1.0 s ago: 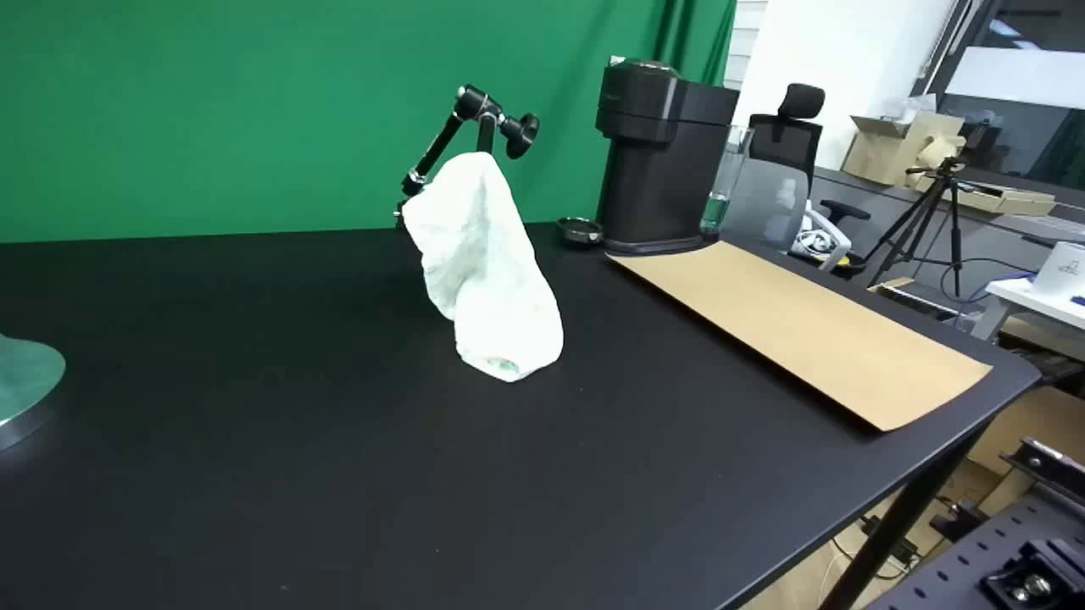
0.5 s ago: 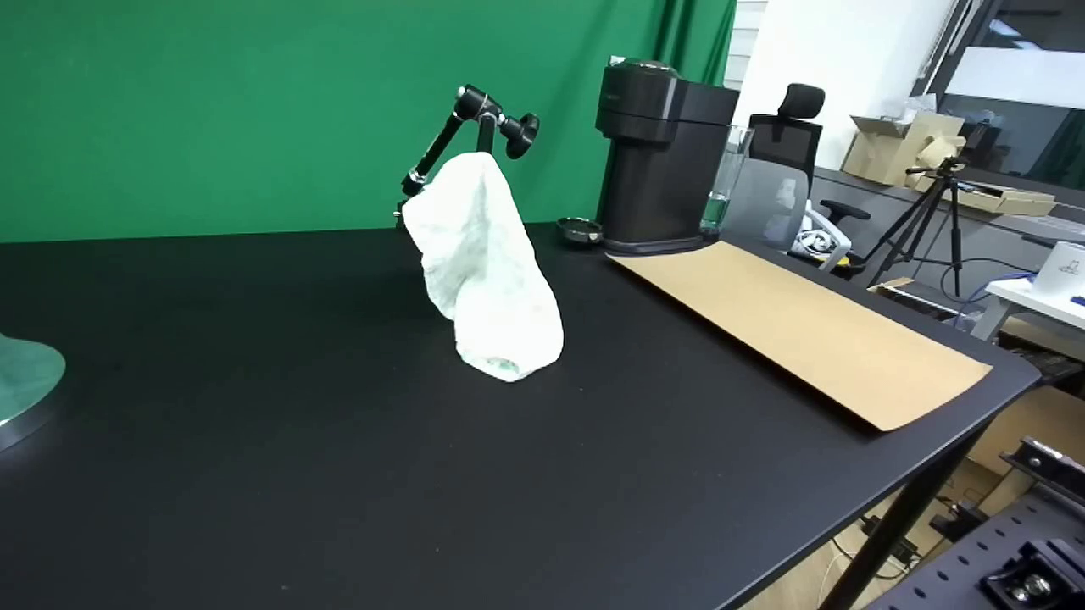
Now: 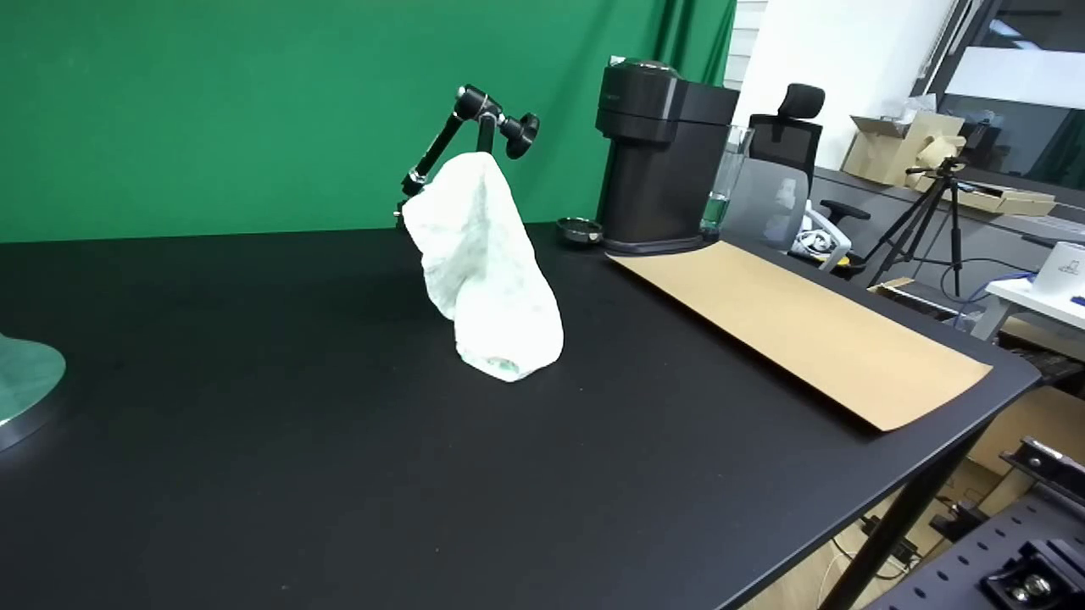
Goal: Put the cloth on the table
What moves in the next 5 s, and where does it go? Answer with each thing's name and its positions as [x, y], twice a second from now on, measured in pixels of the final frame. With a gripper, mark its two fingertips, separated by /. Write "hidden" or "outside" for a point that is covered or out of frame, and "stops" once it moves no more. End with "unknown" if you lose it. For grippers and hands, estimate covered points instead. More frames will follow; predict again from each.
gripper: outside outside [614, 35]/[517, 12] [614, 46]/[519, 28] [607, 97]/[522, 82] [566, 121]/[488, 105] [540, 142]/[463, 128] [528, 159]/[455, 146] [501, 169]/[464, 162] [480, 167]/[479, 167] [481, 133]/[480, 133]

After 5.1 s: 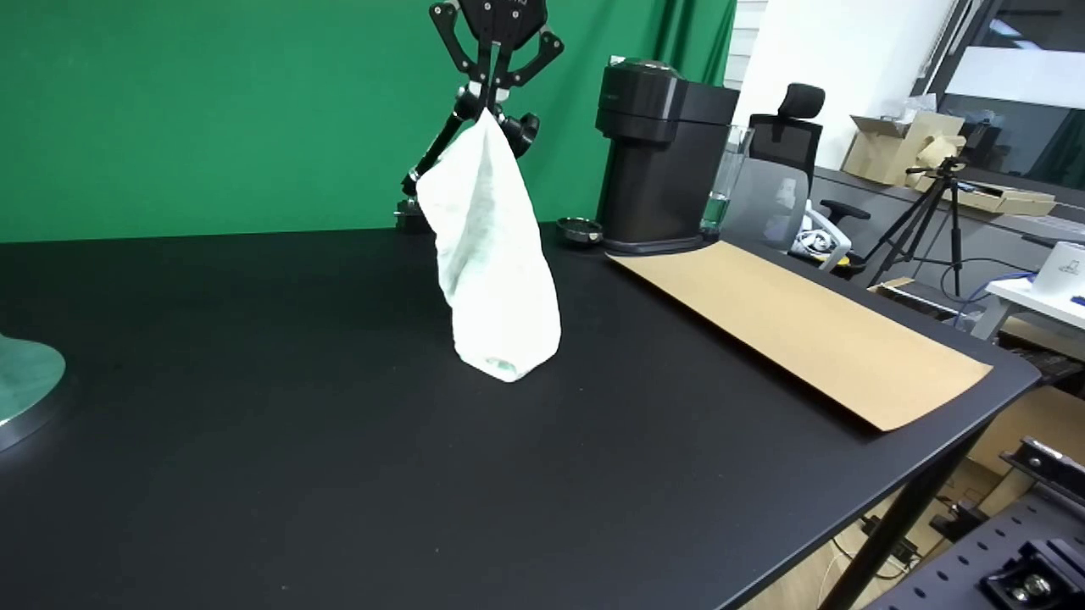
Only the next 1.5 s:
white cloth: [492, 252] [504, 235] [583, 258] [588, 348]
gripper: [484, 125]/[483, 125] [533, 65]/[532, 64] [594, 79]/[592, 78] [637, 127]/[613, 123]

